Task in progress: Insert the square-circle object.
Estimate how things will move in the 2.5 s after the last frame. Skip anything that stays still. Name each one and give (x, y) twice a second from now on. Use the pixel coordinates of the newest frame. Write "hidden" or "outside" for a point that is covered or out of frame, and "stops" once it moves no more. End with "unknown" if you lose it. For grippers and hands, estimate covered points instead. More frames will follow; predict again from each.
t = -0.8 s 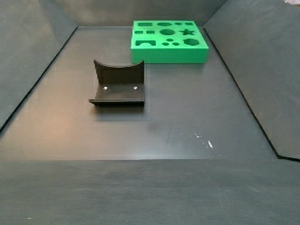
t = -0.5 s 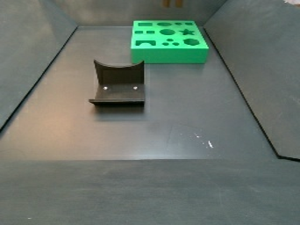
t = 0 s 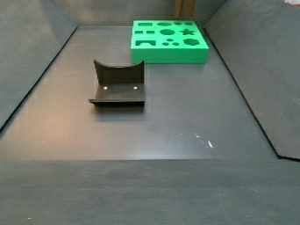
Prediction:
brown two-pronged peg: (185, 4) (187, 7) (187, 8) (188, 9) (186, 10) (184, 10)

